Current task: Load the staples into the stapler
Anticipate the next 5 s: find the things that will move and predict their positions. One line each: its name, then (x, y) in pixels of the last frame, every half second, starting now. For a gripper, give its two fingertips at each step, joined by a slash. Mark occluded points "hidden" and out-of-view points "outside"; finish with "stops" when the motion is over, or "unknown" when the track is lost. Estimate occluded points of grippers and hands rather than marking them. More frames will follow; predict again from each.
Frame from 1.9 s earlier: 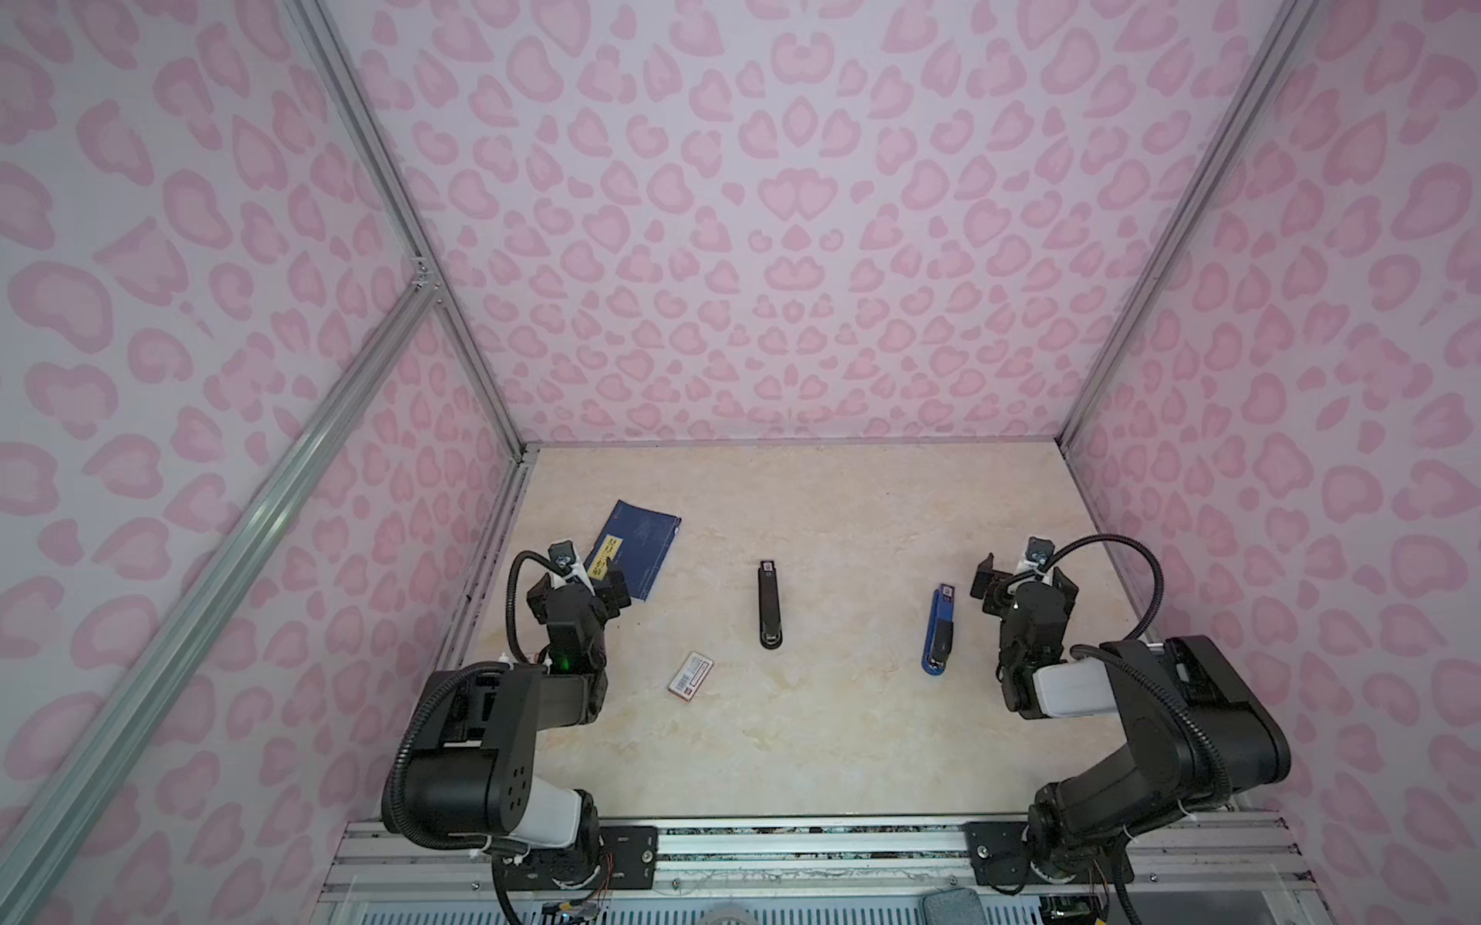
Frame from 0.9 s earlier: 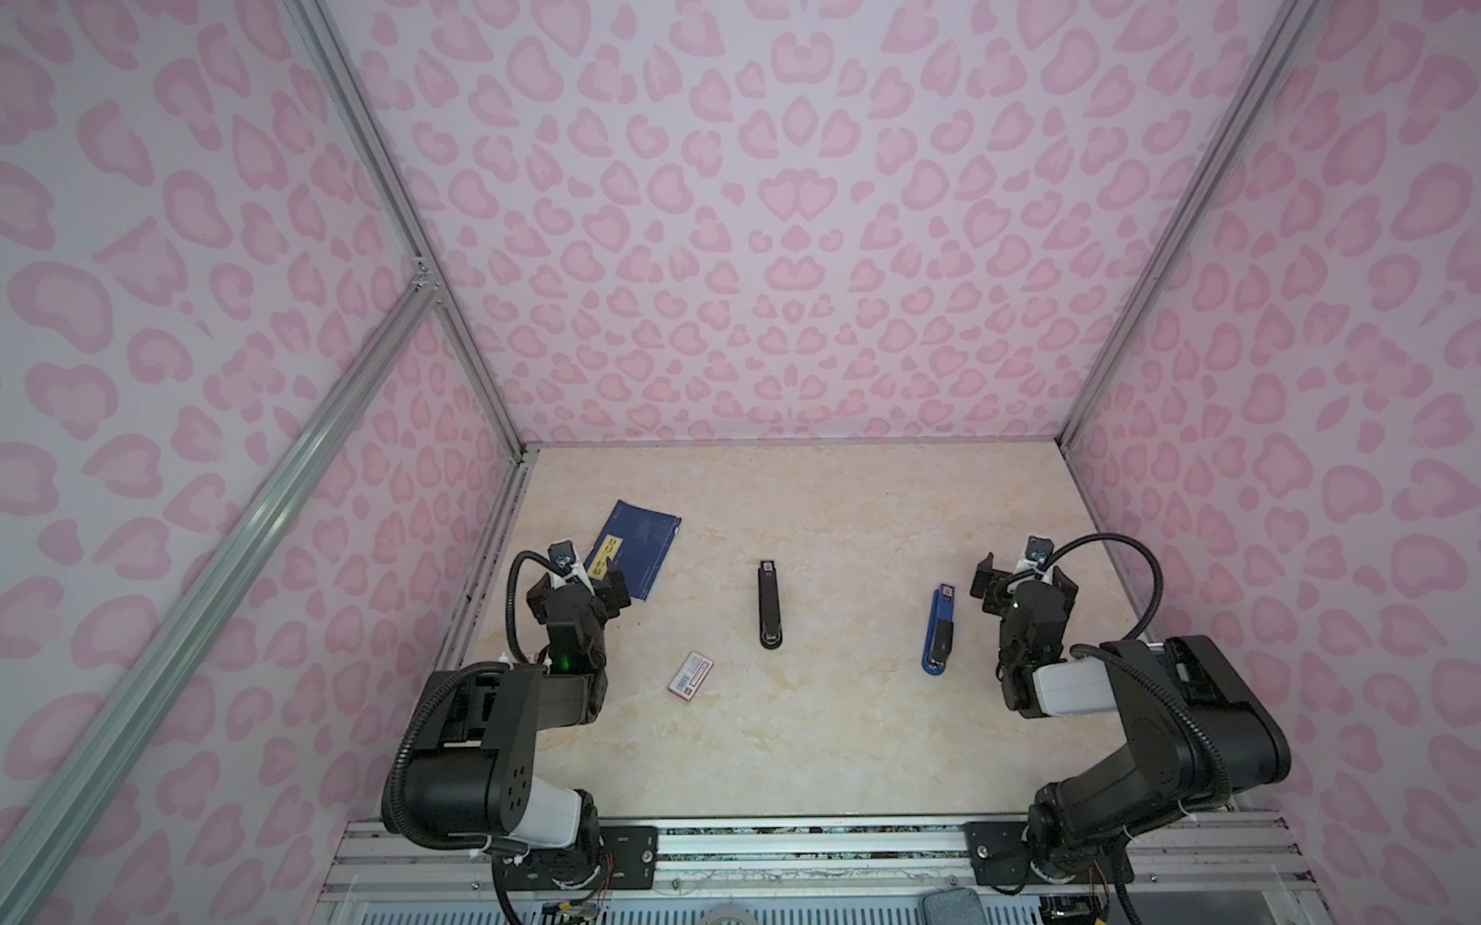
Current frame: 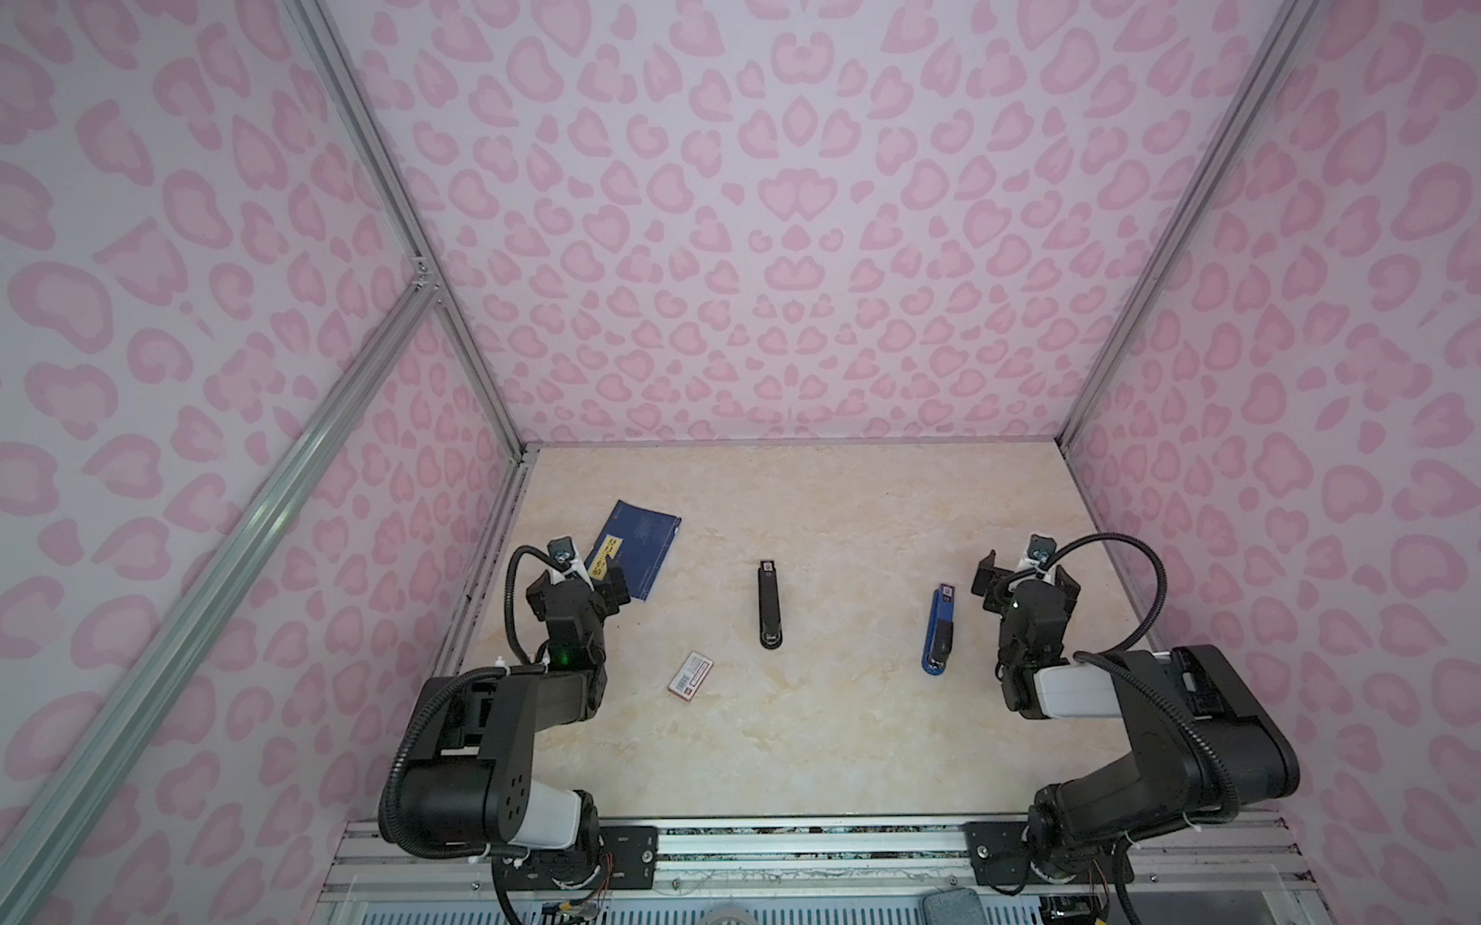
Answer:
robot's left gripper: (550, 572)/(607, 558) (543, 532)/(597, 507) (646, 575)/(688, 556) (738, 609)/(783, 601) (759, 620)/(794, 617) (762, 620)/(794, 617) (769, 619)/(784, 618) stops
robot's right gripper: (995, 555)/(1056, 569) (1034, 511)/(1088, 541) (948, 530)/(967, 538) (869, 596)/(889, 599) (844, 619)/(865, 619) (833, 624)/(853, 623) (830, 626)/(849, 625) (809, 638)/(820, 638) (793, 631)/(804, 632) (788, 631)/(797, 633) (787, 628)/(789, 629)

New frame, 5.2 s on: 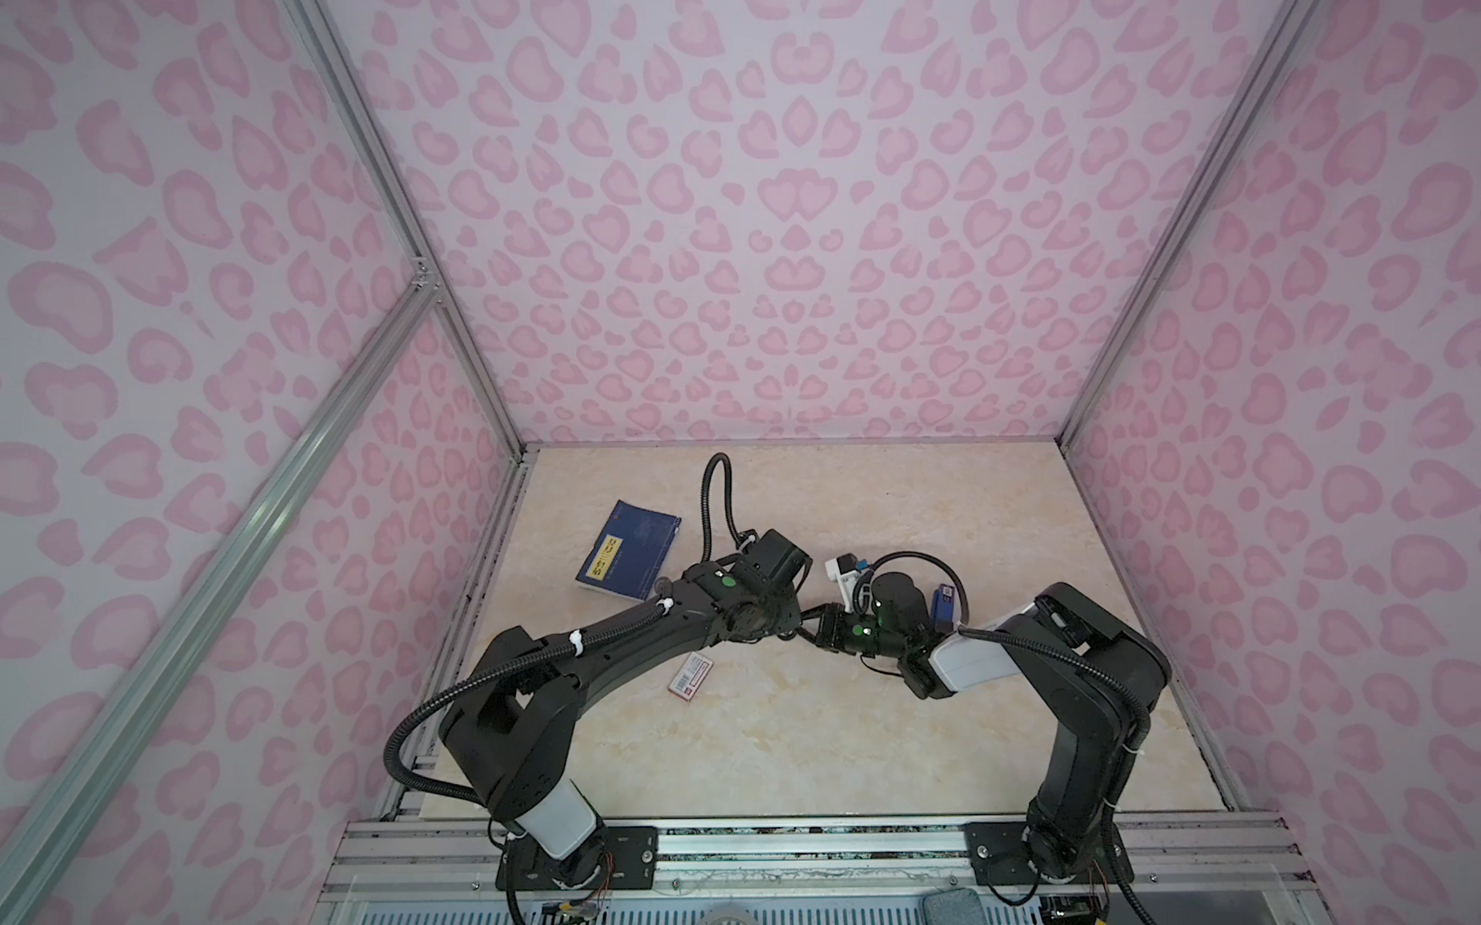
robot's left gripper: (771, 615)/(787, 611) (768, 610)/(783, 605) (760, 594)/(776, 589) (751, 572)/(766, 567) (753, 535)/(767, 530) (755, 513)/(769, 508) (754, 514)/(767, 510) (751, 526)/(764, 523) (745, 527)/(766, 521) (739, 518)/(769, 509) (727, 610)/(760, 598)
robot's right gripper: (788, 623)/(788, 623) (787, 620)/(788, 621) (793, 631)/(794, 632) (795, 639)/(796, 639) (797, 647)/(798, 647) stops

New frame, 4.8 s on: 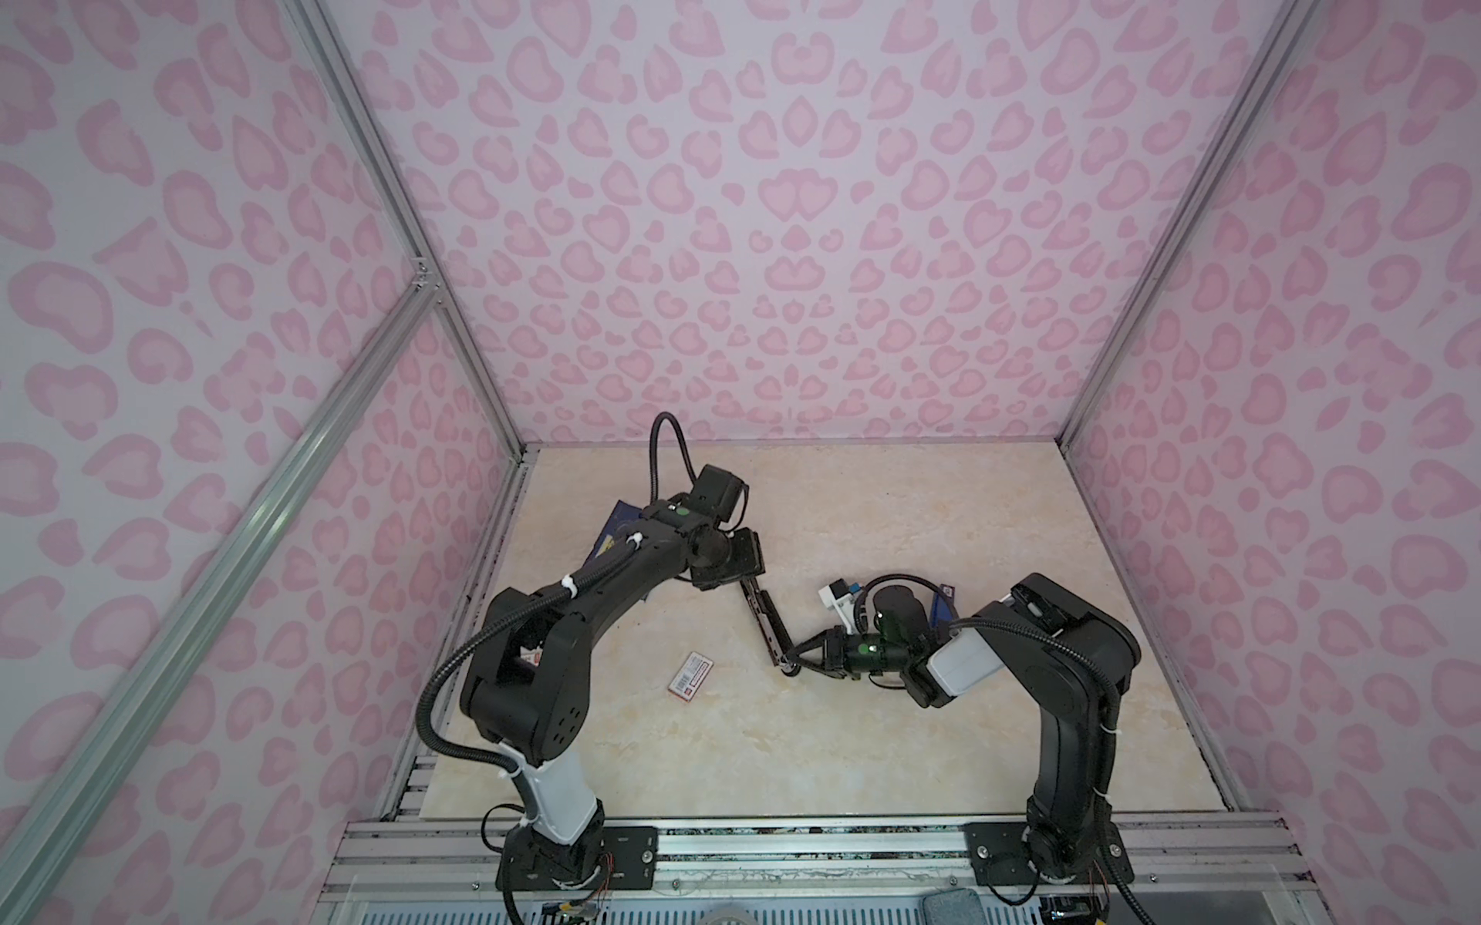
black stapler: (766, 604) (766, 604) (768, 604) (776, 602) (767, 589) (743, 565) (733, 559) stops
blue stapler: (937, 629) (937, 629) (937, 629) (937, 629) (937, 629) (937, 629) (937, 629) (929, 628) (910, 626) (891, 623) (855, 622)
robot's left gripper: (729, 576)/(762, 566) (750, 623)/(782, 610) (767, 628)/(781, 621) (780, 622)/(783, 620) (770, 606)/(778, 604) (736, 582)/(744, 582) (721, 575)/(729, 576) (706, 568)/(735, 569) (738, 609)/(768, 609) (745, 622)/(775, 621) (742, 621)/(772, 620)
robot's right gripper: (791, 655)/(792, 655) (790, 654)/(791, 654) (791, 654)/(792, 654) (794, 651)/(795, 651) (805, 644)/(811, 647) (817, 633)/(825, 635) (843, 630)/(856, 631) (899, 602)/(928, 606) (939, 621)/(978, 633) (909, 623)/(926, 626) (838, 619)/(855, 620)

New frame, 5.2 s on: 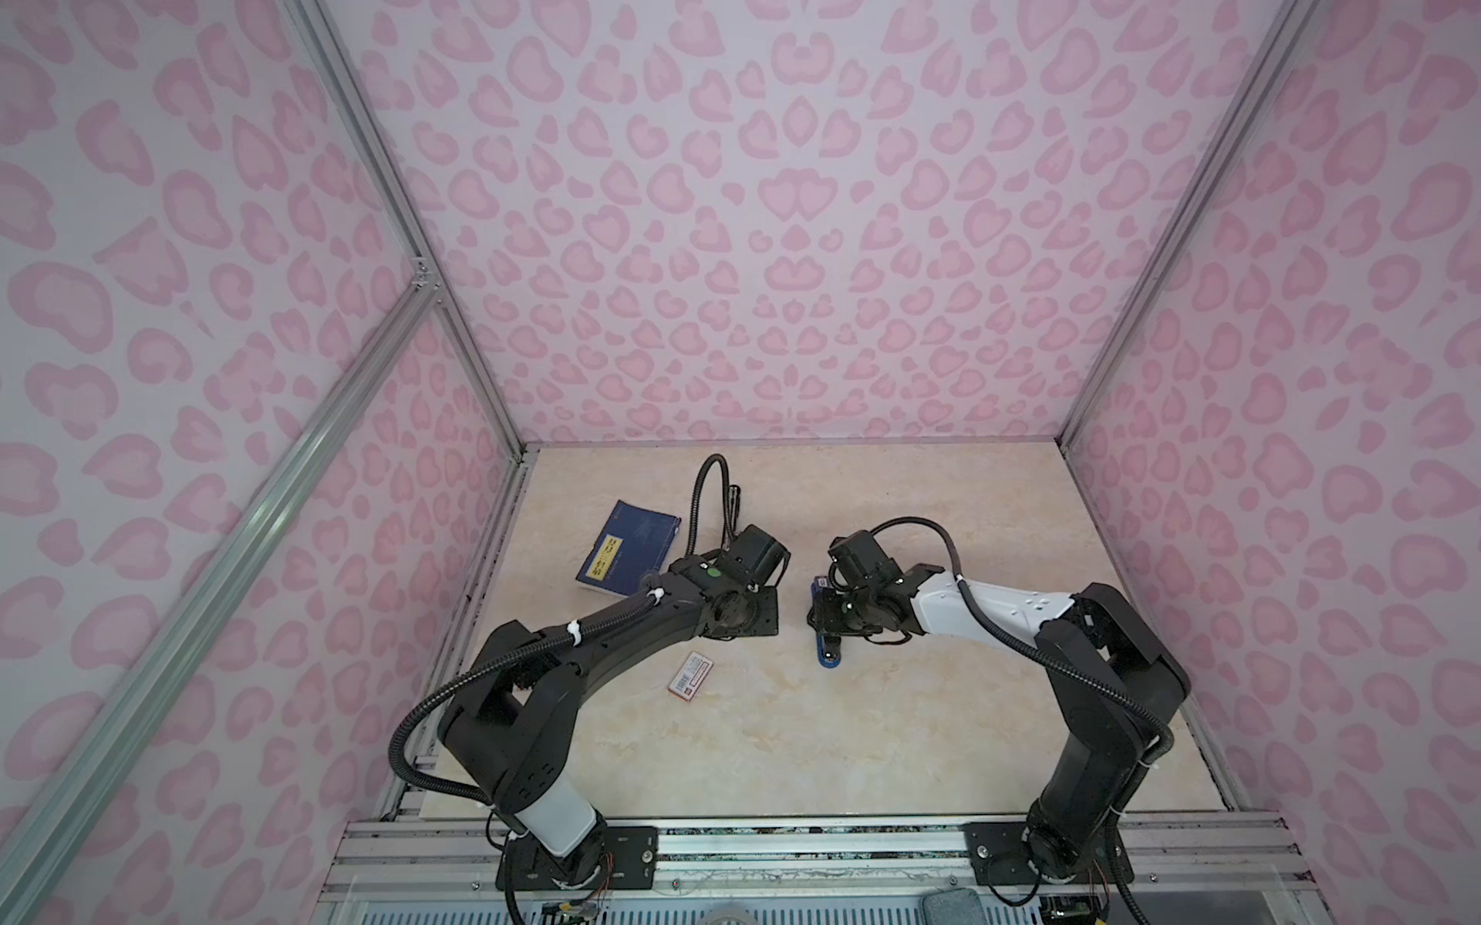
robot's left gripper: (740, 619)/(771, 618) (761, 620)/(794, 619) (804, 632)/(839, 633) (804, 639)/(828, 641) (805, 640)/(821, 642) (809, 638)/(826, 638) (806, 640)/(823, 640) (800, 634)/(817, 633) (791, 635)/(808, 633) (787, 619)/(803, 616) (782, 591)/(799, 588)
robot's right gripper: (809, 620)/(831, 621) (828, 623)/(849, 626) (865, 639)/(886, 644) (863, 647)/(880, 652) (849, 650)/(864, 655) (830, 655)/(839, 658) (820, 651)/(828, 655) stops

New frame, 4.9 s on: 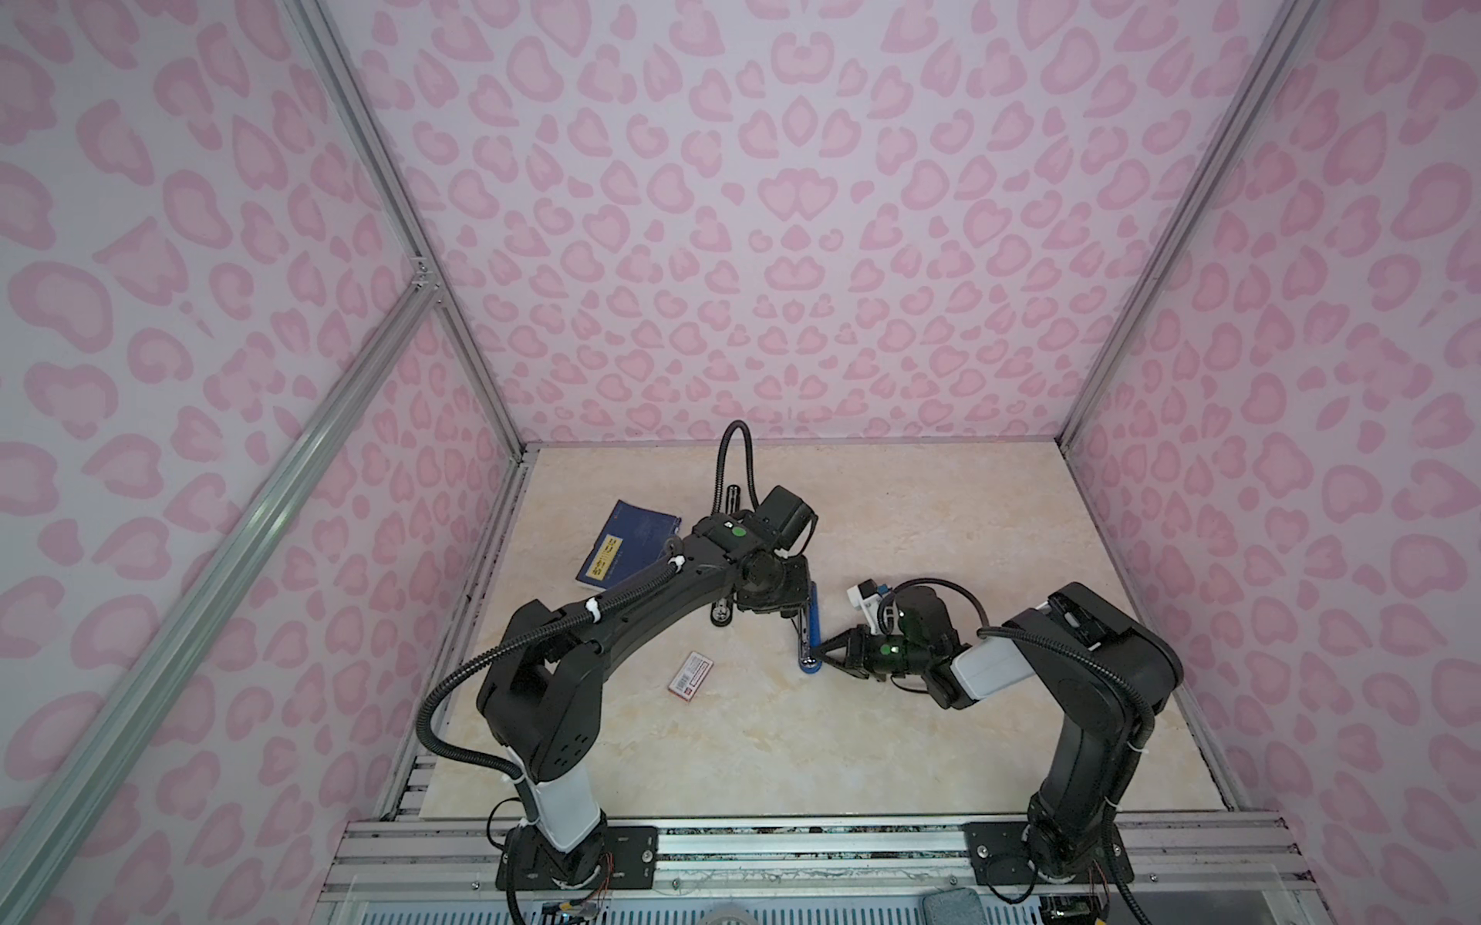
robot's left gripper: (783, 599)/(800, 596) (784, 559)/(800, 557) (784, 528)/(800, 527) (773, 532)/(788, 531) (772, 540)/(787, 540) (765, 538)/(790, 537) (765, 521)/(793, 520) (746, 539)/(775, 536) (691, 624)/(726, 615) (677, 659)/(711, 645) (685, 660)/(718, 647)
robot's right gripper: (816, 655)/(817, 655) (820, 664)/(822, 664) (820, 678)/(821, 679) (819, 681)/(821, 682) (820, 683)/(821, 684) (822, 681)/(823, 682) (822, 681)/(823, 682) (837, 670)/(851, 672) (819, 649)/(844, 646) (796, 657)/(818, 651) (820, 641)/(827, 639)

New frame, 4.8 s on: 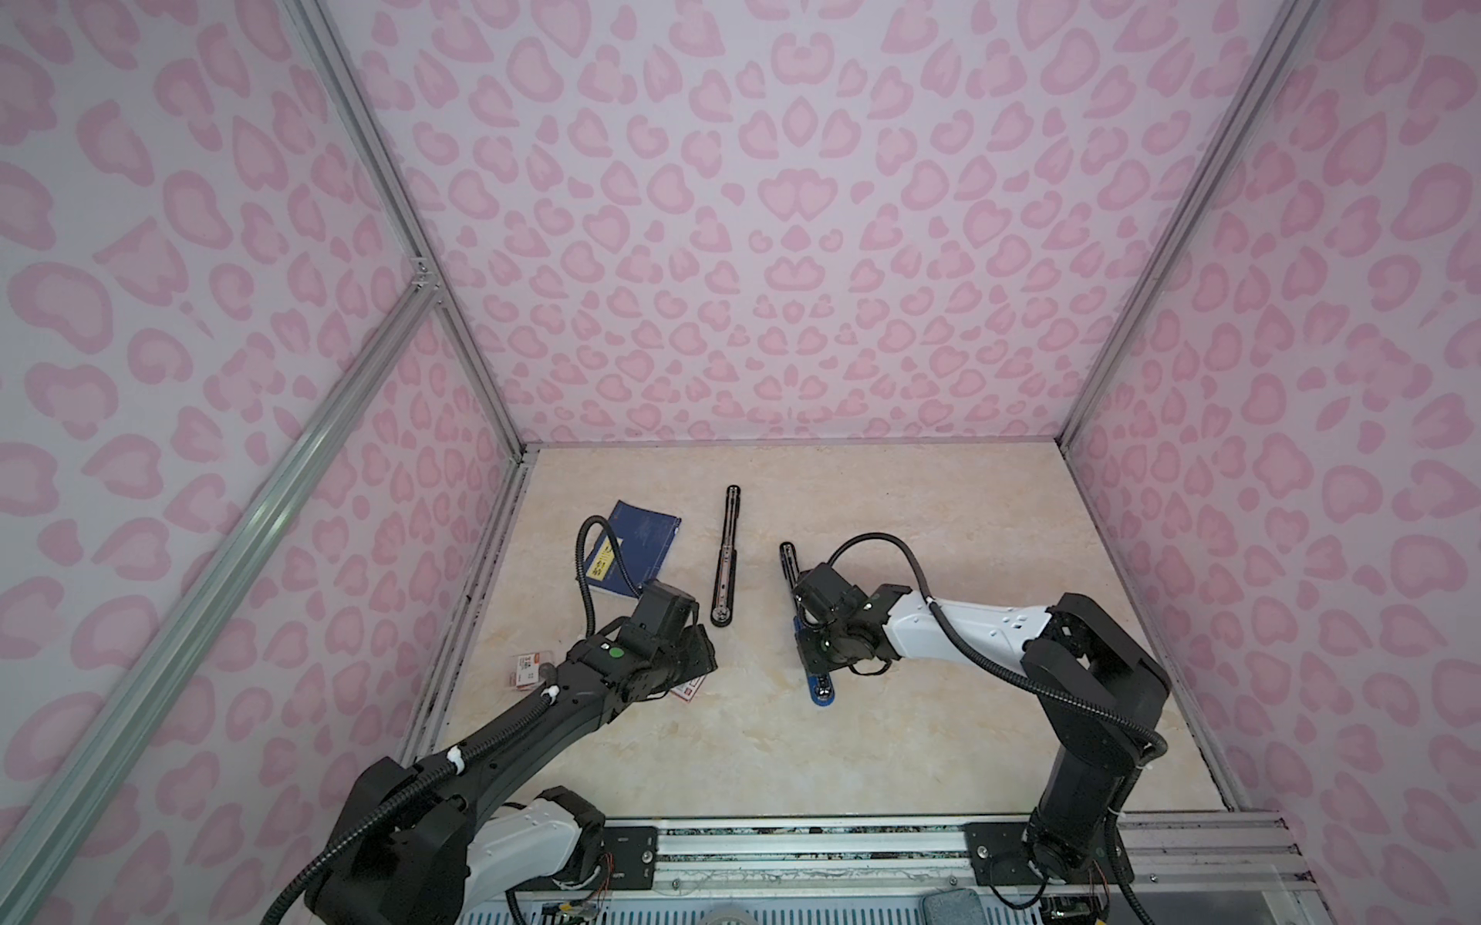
blue stapler: (805, 622) (831, 587) (837, 566) (841, 556) stops
red and white staple box: (690, 675) (690, 675) (690, 675) (690, 675) (690, 675) (690, 675) (737, 695) (774, 712) (778, 714) (786, 712) (794, 710)
robot's left gripper: (679, 663)/(712, 649) (688, 659)/(722, 646) (693, 656)/(726, 644) (694, 655)/(728, 642) (676, 659)/(720, 644) (665, 665)/(710, 654) (706, 680)/(749, 671) (766, 694)/(808, 692) (735, 718)/(777, 714) (766, 696)/(807, 693) (773, 685)/(812, 685)
robot's right gripper: (807, 656)/(819, 652) (838, 614)/(845, 612) (844, 581)/(851, 579) (843, 579)/(859, 576) (845, 596)/(872, 591) (852, 630)/(878, 625) (849, 627)/(873, 622) (850, 629)/(874, 624) (850, 640)/(872, 635) (850, 651)/(871, 647) (851, 659)/(871, 655)

